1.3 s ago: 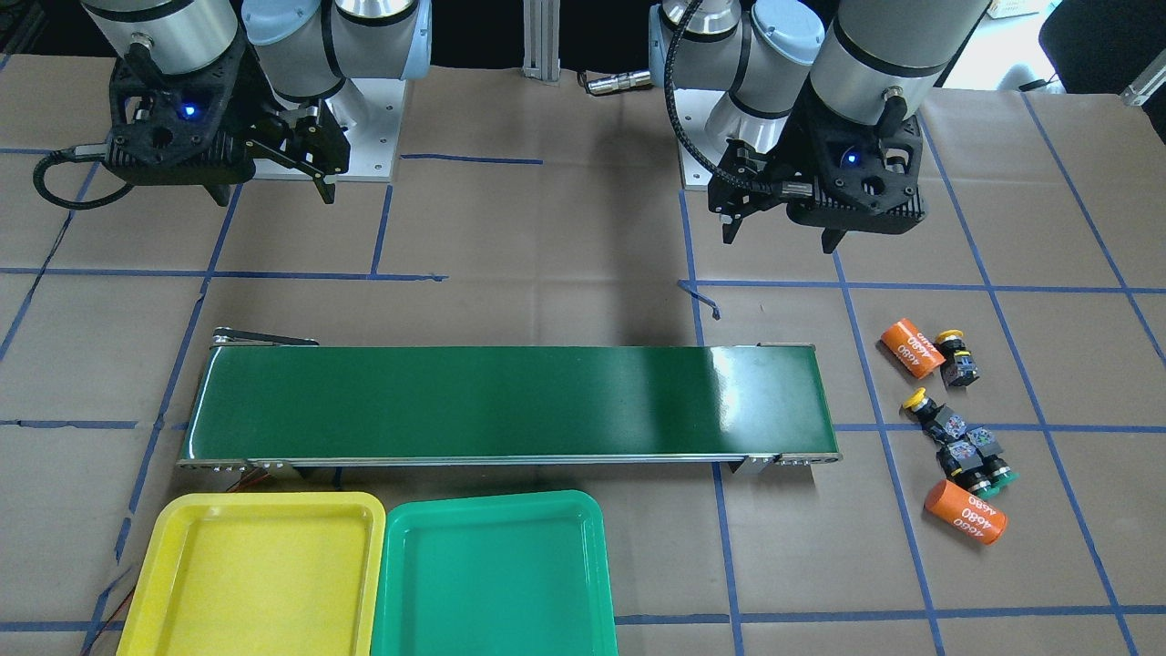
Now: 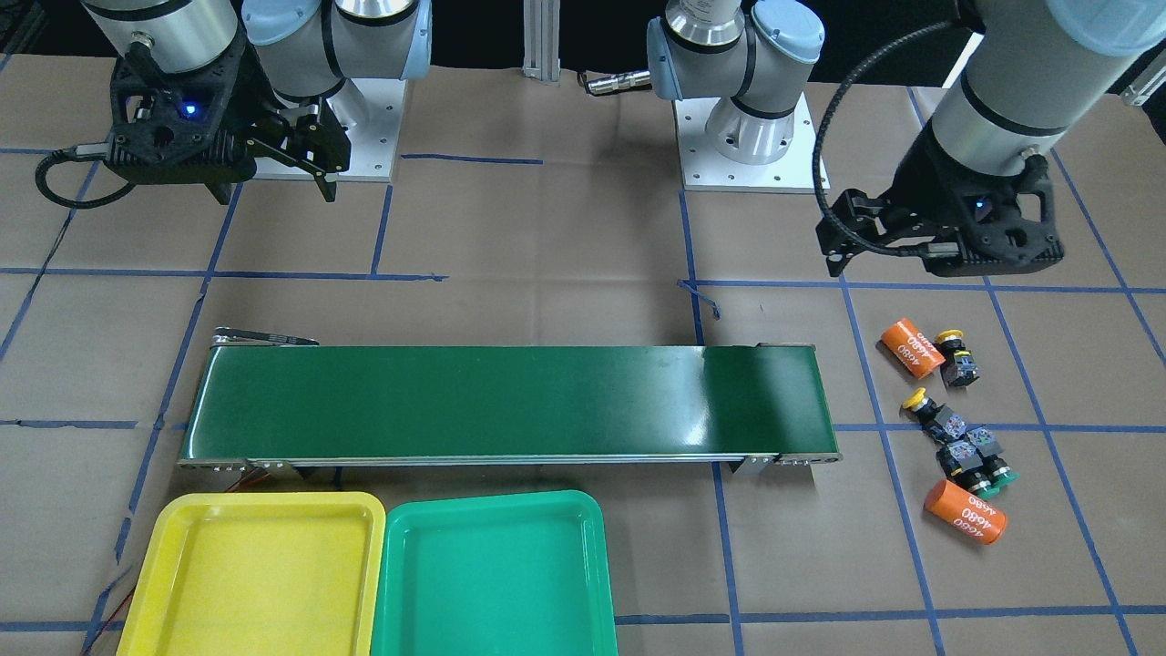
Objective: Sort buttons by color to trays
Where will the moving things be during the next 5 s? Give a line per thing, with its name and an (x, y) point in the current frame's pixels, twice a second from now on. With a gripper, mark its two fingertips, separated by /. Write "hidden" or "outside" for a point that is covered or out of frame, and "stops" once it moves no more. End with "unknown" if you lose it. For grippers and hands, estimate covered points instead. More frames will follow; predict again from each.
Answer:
orange cylinder marked 4680: (911, 348) (911, 348) (911, 348) (911, 348) (911, 348) (911, 348) (910, 354) (909, 364) (810, 373) (748, 378) (717, 379)
robot's left gripper: (922, 264)/(837, 269) (1000, 277)/(929, 288) (991, 304)/(932, 315) (950, 327)/(896, 338) (933, 348)/(884, 359) (920, 354)/(888, 361) (929, 358)/(899, 363) (893, 375)/(856, 368) (800, 383)/(771, 357) (743, 395)/(732, 360) (721, 399)/(716, 364)
robot's right gripper: (329, 197)/(232, 199) (331, 196)/(235, 199) (334, 187)/(237, 202) (328, 174)/(239, 215) (310, 165)/(253, 232) (298, 202)/(258, 275) (313, 208)/(279, 281) (343, 209)/(325, 282) (367, 228)/(361, 299) (372, 240)/(370, 309) (373, 237)/(370, 307)

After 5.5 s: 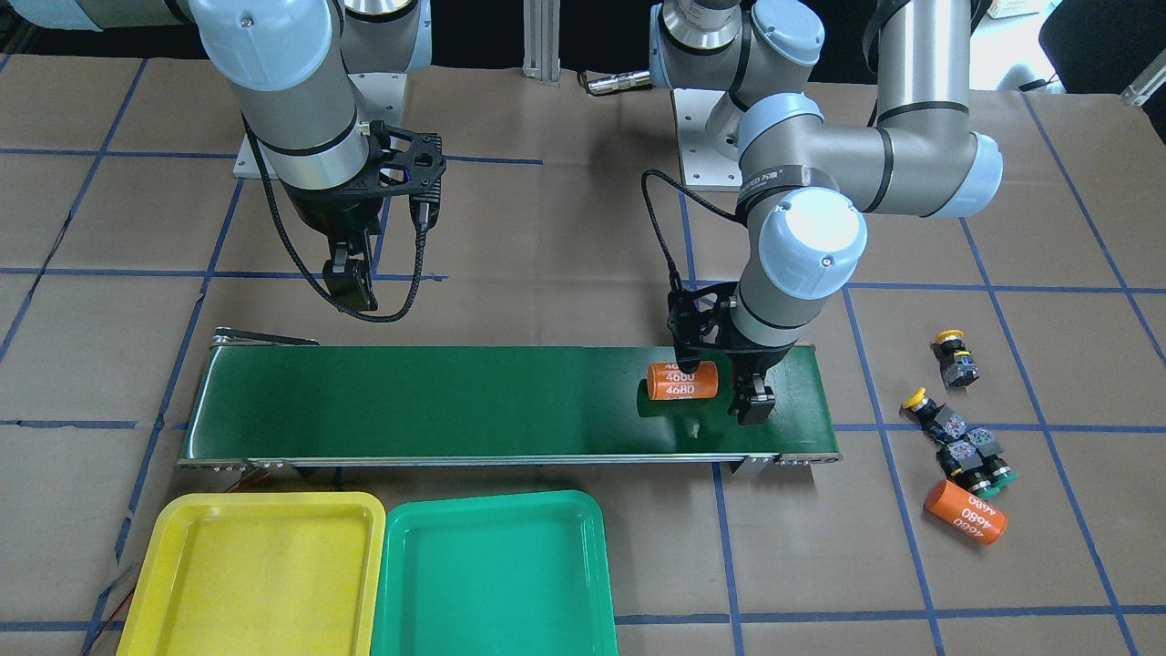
orange cylinder marked 4680: (683, 381) (647, 382) (607, 383) (566, 384) (525, 384) (493, 384) (460, 384) (413, 384) (367, 384) (325, 384) (286, 383)
yellow push button: (955, 357) (955, 357) (955, 357) (955, 357) (955, 357) (955, 357) (946, 358) (916, 361) (886, 365) (825, 370) (741, 377)
robot's left gripper: (735, 407)/(723, 343) (843, 396)/(811, 333) (965, 381)/(913, 327) (1000, 369)/(940, 339) (1011, 372)/(952, 362) (982, 364)/(932, 358) (961, 361)/(941, 359) (974, 368)/(953, 362) (916, 377)/(896, 361) (801, 381)/(789, 360) (744, 384)/(739, 362)
robot's right gripper: (374, 238)/(369, 307) (374, 240)/(368, 309) (390, 243)/(385, 313) (426, 255)/(420, 322) stops

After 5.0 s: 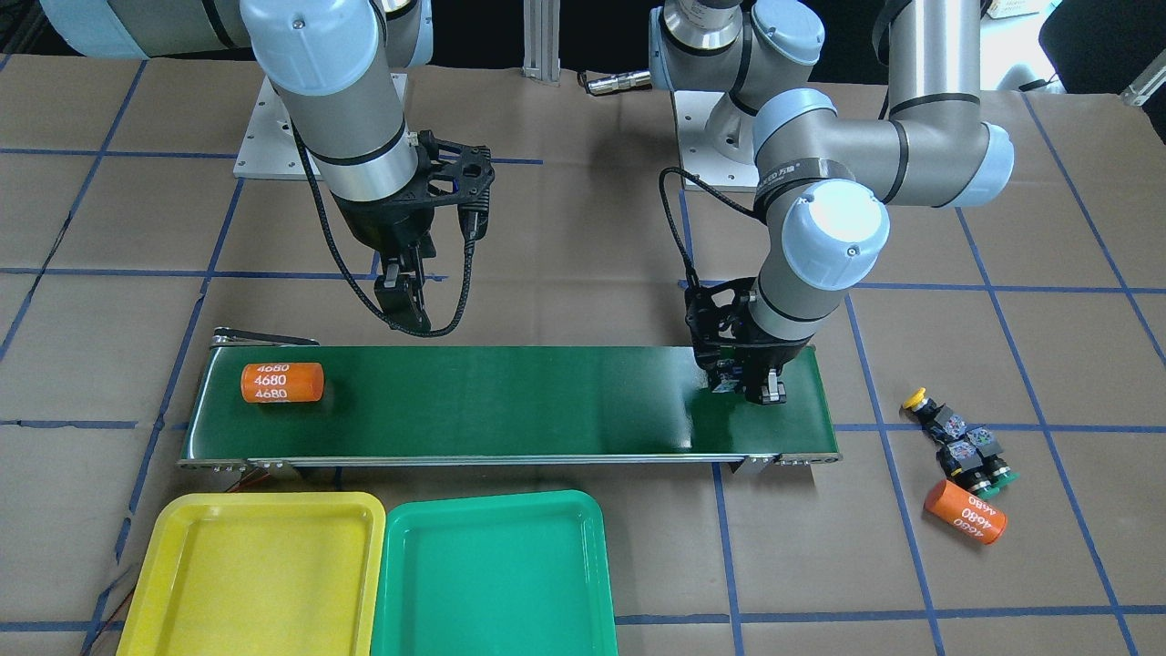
orange cylinder marked 4680: (282, 383) (243, 383) (203, 383) (152, 392) (117, 399) stops
yellow push button: (734, 377) (707, 385) (680, 393) (639, 394) (601, 394) (569, 394) (530, 394) (487, 395) (439, 407) (377, 448) (315, 490)
yellow push button: (933, 415) (933, 415) (933, 415) (933, 415) (933, 415) (933, 415) (935, 411) (939, 404) (923, 399) (854, 398) (785, 398)
robot's left gripper: (743, 386)/(738, 363) (738, 403)/(732, 373) (839, 410)/(806, 347) (920, 411)/(895, 347) (933, 439)/(935, 379) (929, 450)/(942, 398) (932, 443)/(939, 409) (945, 435)/(946, 410) (947, 418)/(939, 391) (858, 412)/(848, 384) (780, 407)/(772, 379)
robot's right gripper: (428, 260)/(422, 327) (428, 260)/(422, 327) (428, 260)/(422, 327) (422, 259)/(415, 327) (443, 274)/(434, 341) (507, 326)/(503, 390) (516, 355)/(512, 418) (474, 358)/(469, 420) (434, 374)/(427, 418) (384, 393)/(380, 416) (294, 433)/(289, 459)

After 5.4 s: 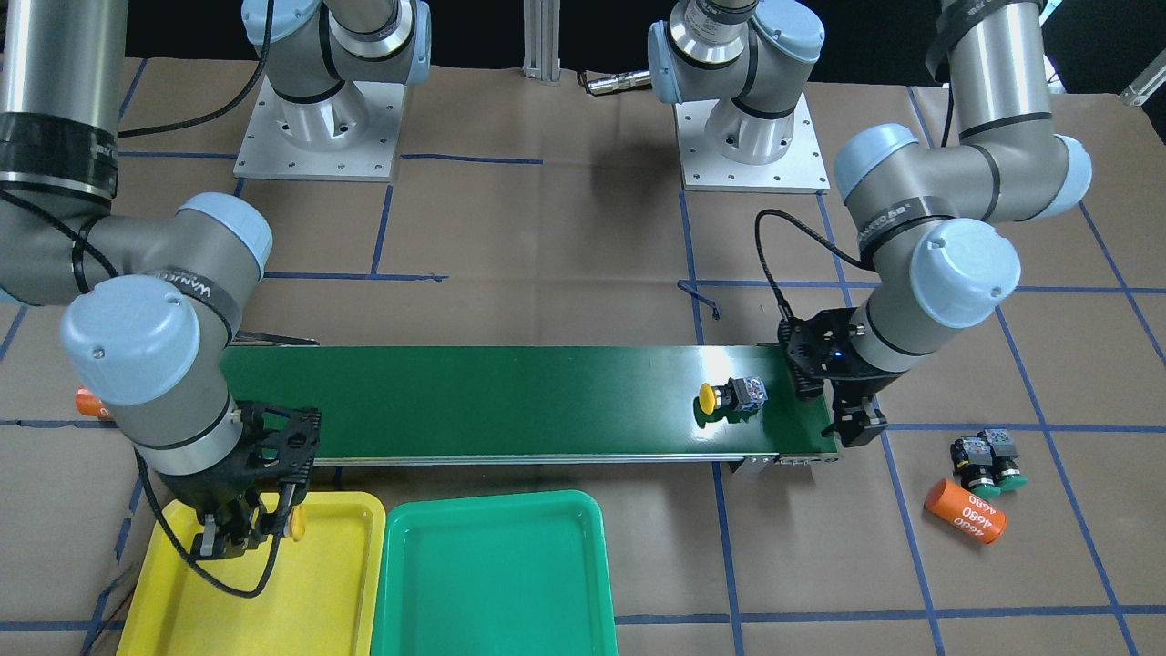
orange cylinder marked 4680: (966, 512) (966, 512) (966, 512) (966, 512) (966, 512) (942, 489) (905, 452) (868, 416) (810, 402) (751, 390) (706, 384)
yellow push button: (268, 521) (269, 544) (269, 568) stops
yellow push button: (732, 397) (696, 396) (660, 396) (622, 395) (584, 395) (550, 395) (517, 395) (485, 395) (417, 410) (348, 425) (278, 495)
robot's left gripper: (819, 425)/(802, 368) (918, 464)/(907, 396) (952, 505)/(955, 439) (953, 530)/(959, 468) (948, 534)/(955, 478) (947, 514)/(951, 480) (914, 462)/(911, 425) (831, 414)/(822, 378) (765, 398)/(758, 364) (771, 405)/(760, 357) (896, 412)/(856, 352)
robot's right gripper: (257, 511)/(250, 539) (258, 545)/(242, 599) (262, 461)/(236, 541) (362, 352)/(340, 425) (454, 331)/(438, 399) (539, 344)/(539, 408) (526, 351)/(535, 412) (470, 367)/(470, 428) (433, 394)/(433, 424) (376, 404)/(374, 433) (286, 475)/(280, 508)

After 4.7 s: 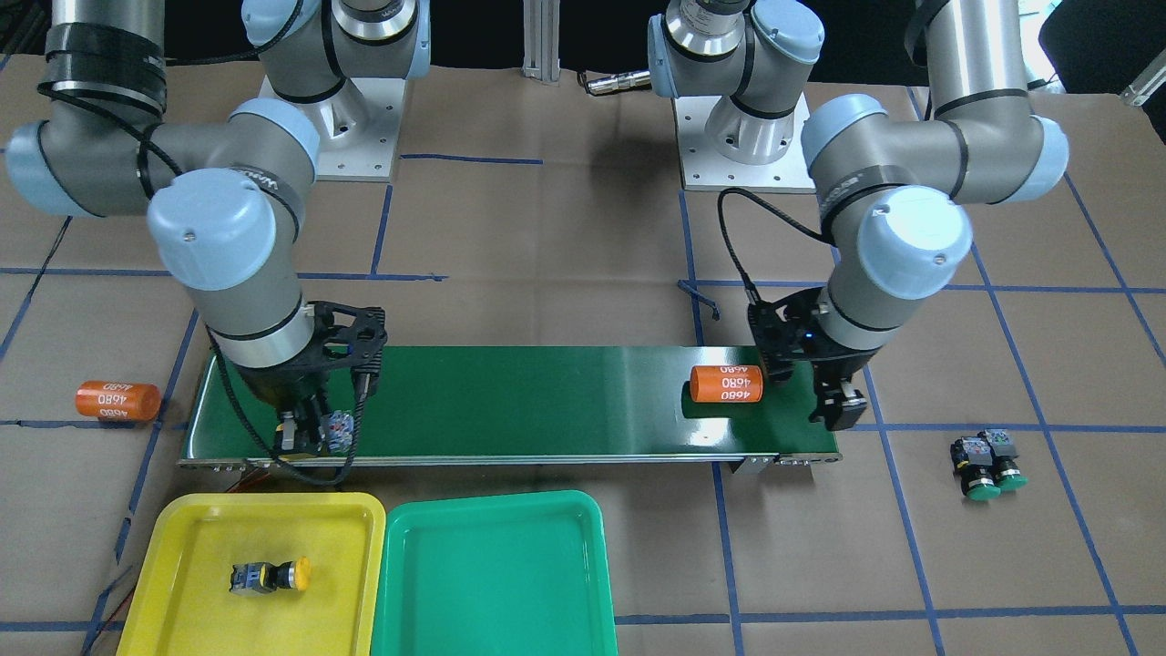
orange cylinder marked 4680: (727, 384) (692, 384) (653, 384) (611, 384) (573, 384) (534, 384) (496, 384) (455, 384) (415, 384) (377, 384) (341, 384)
yellow push button: (319, 432) (250, 539) (243, 601) (269, 640) stops
green push button: (975, 466) (975, 466) (975, 466) (975, 466) (972, 466) (970, 465) (968, 465) (945, 448) (921, 431) (870, 418) (802, 408)
robot's left gripper: (810, 413)/(789, 351) (946, 409)/(892, 356) (999, 421)/(930, 394) (1004, 444)/(937, 429) (995, 465)/(931, 451) (986, 464)/(923, 450) (965, 464)/(931, 456) (975, 463)/(945, 456) (944, 440)/(915, 422) (845, 427)/(828, 398) (765, 405)/(761, 376)
robot's right gripper: (333, 421)/(330, 451) (265, 527)/(257, 562) (246, 613)/(236, 652) (251, 584)/outside (291, 428)/(270, 513) (376, 311)/(360, 387) (451, 266)/(435, 337) (461, 264)/(445, 334) stops

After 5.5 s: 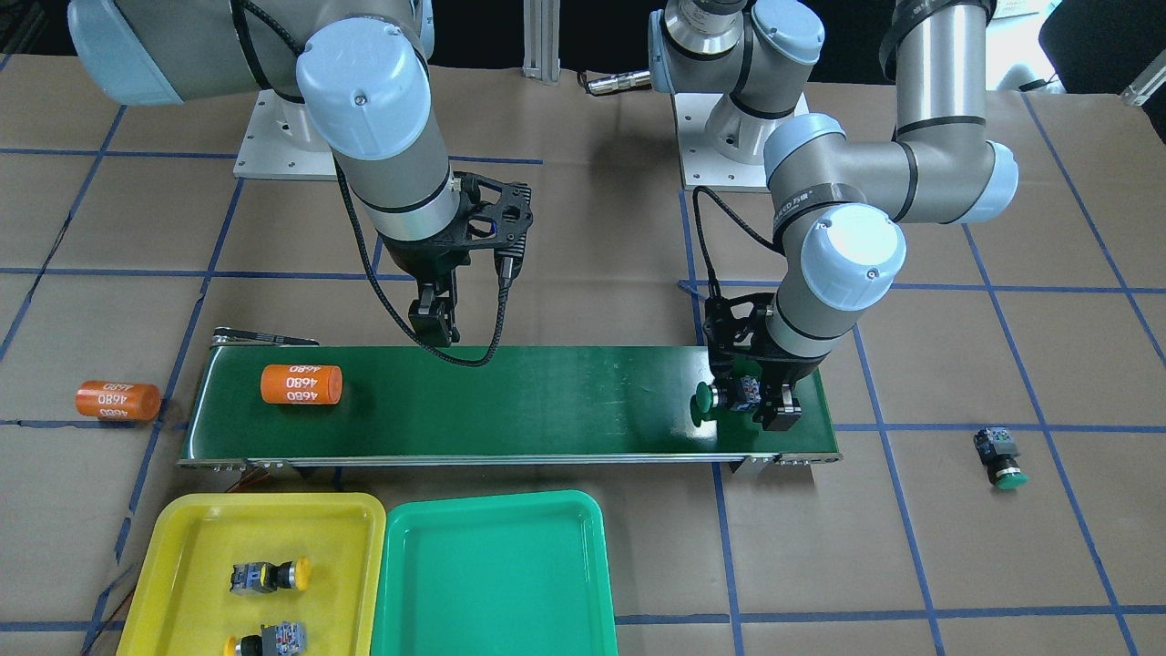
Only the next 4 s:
orange cylinder marked 4680: (301, 384) (248, 384) (207, 383) (164, 423) (122, 463) (117, 487) stops
green push button: (727, 397) (680, 395) (642, 395) (604, 395) (566, 395) (526, 400) (484, 405) (439, 415) (394, 424)
green push button: (1000, 459) (1000, 459) (1000, 459) (1000, 459) (1000, 459) (993, 450) (961, 437) (866, 418) (772, 399)
robot's left gripper: (773, 416)/(764, 359) (905, 427)/(865, 368) (1019, 428)/(951, 395) (1024, 445)/(960, 429) (1012, 454)/(958, 441) (1004, 455)/(973, 446) (977, 442)/(946, 425) (848, 428)/(828, 399) (755, 408)/(747, 378)
robot's right gripper: (463, 269)/(452, 339) (468, 286)/(458, 355) (485, 324)/(475, 391) (522, 349)/(516, 414) (554, 366)/(551, 428) (540, 372)/(536, 433) (478, 396)/(474, 435) (437, 403)/(434, 426) (371, 400)/(366, 425)

